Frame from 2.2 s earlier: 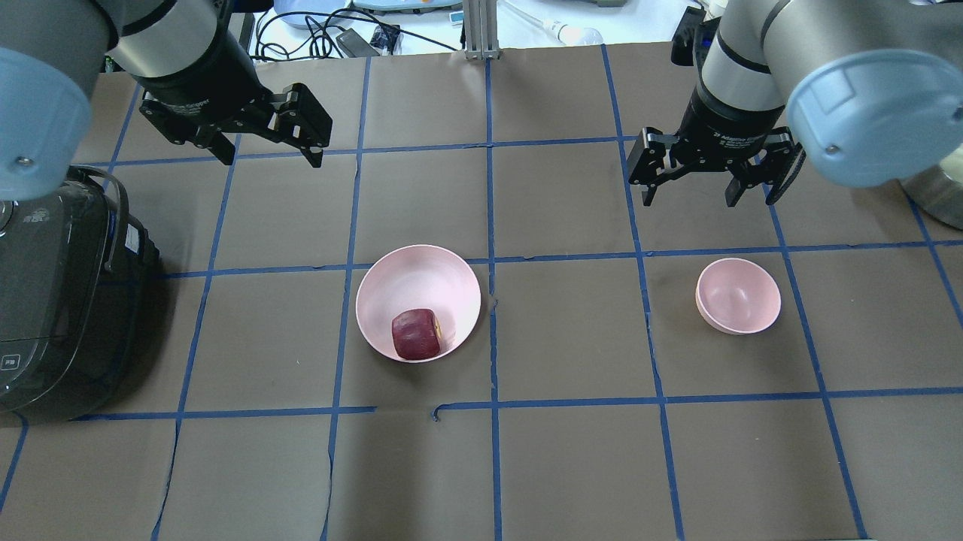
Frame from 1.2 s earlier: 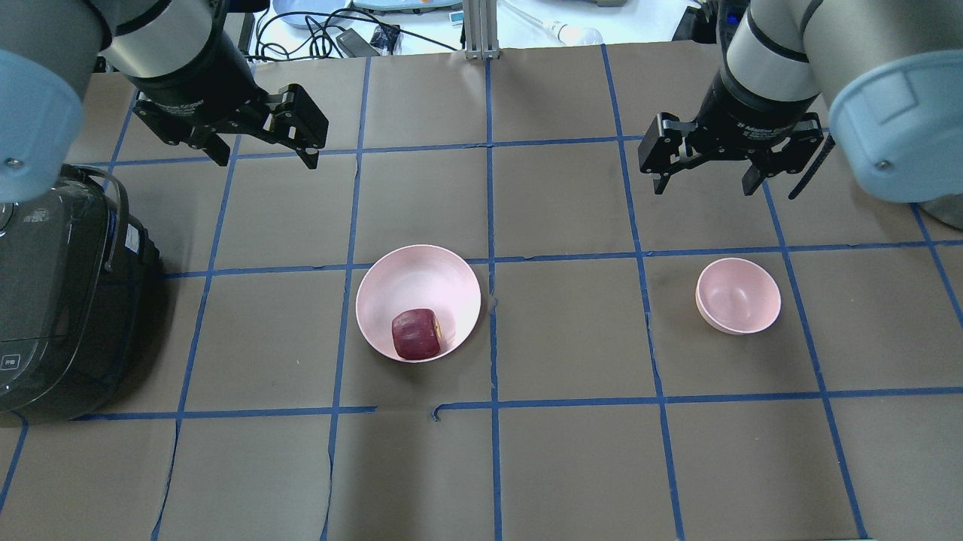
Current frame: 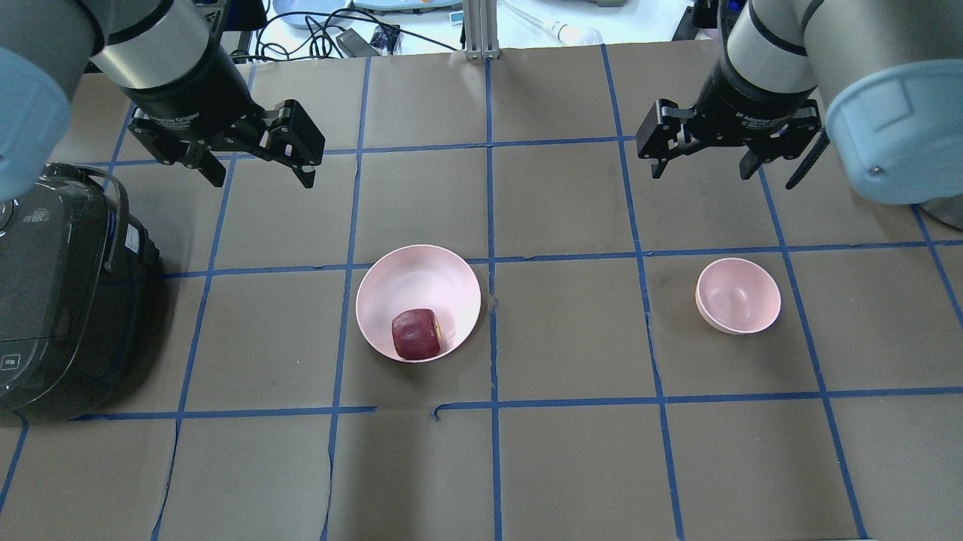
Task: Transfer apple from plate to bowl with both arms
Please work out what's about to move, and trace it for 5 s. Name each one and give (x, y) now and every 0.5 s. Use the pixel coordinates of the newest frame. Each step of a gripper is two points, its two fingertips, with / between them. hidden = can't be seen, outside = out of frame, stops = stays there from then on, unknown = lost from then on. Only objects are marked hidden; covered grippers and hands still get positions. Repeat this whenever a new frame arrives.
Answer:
red apple: (417, 334) (417, 334) (417, 334) (417, 334) (417, 334) (417, 334) (417, 329) (418, 320) (420, 291) (423, 257) (426, 245)
small pink bowl: (737, 296) (737, 296) (737, 296) (737, 296) (737, 296) (737, 296) (737, 296) (737, 296) (737, 296) (735, 296) (713, 291)
robot's left gripper: (227, 180)/(309, 180) (223, 186)/(305, 185) (218, 191)/(300, 190) (230, 200)/(311, 194) (305, 249)/(375, 232) (369, 312)/(426, 295) (390, 337)/(443, 323) (398, 337)/(440, 328) (400, 294)/(442, 284) (404, 261)/(448, 248) (406, 253)/(449, 237)
robot's right gripper: (658, 171)/(739, 172) (658, 165)/(739, 166) (658, 162)/(738, 163) (658, 160)/(738, 161) (657, 158)/(737, 160) (660, 169)/(735, 168) (742, 187)/(807, 181) (759, 248)/(816, 242) (745, 288)/(800, 283) (736, 304)/(780, 300) (742, 302)/(750, 302)

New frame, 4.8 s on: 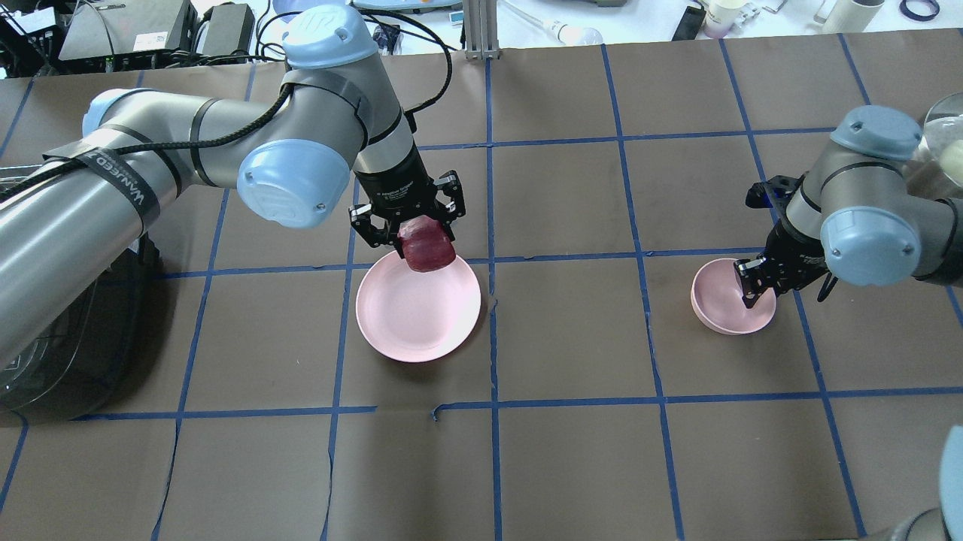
red apple: (426, 245) (427, 246) (429, 250) (435, 255) (466, 266) (521, 280) (566, 288) (569, 301) stops
small pink bowl: (733, 296) (677, 281) (588, 292) (567, 303) stops
robot's left gripper: (406, 253)/(449, 237) (407, 255)/(449, 238) (408, 260)/(450, 242) (414, 266)/(455, 246) (447, 280)/(485, 255) (505, 295)/(536, 264) (554, 304)/(580, 271) (550, 311)/(585, 270) (523, 270)/(567, 229) (478, 225)/(544, 185) (384, 193)/(465, 180)
robot's right gripper: (744, 303)/(765, 301) (705, 290)/(708, 291) (617, 303)/(619, 303) (595, 313)/(598, 313) (593, 287)/(620, 288) (666, 208)/(725, 215) (729, 173)/(798, 179) (756, 160)/(831, 163) (770, 148)/(850, 151) (735, 145)/(818, 145) (702, 147)/(784, 143)

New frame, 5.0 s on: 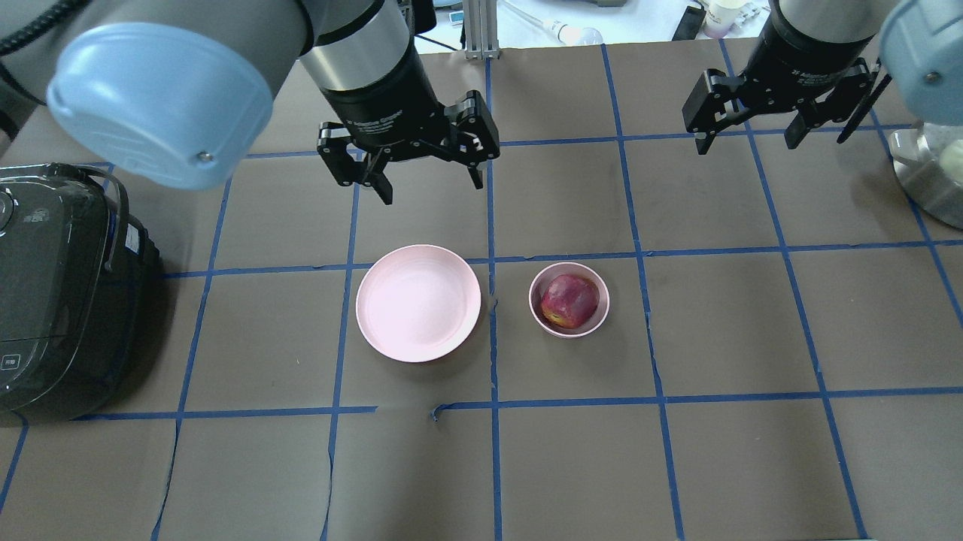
robot's left gripper: (392, 196)/(473, 181) (275, 154)/(353, 155) (237, 143)/(317, 150) stops

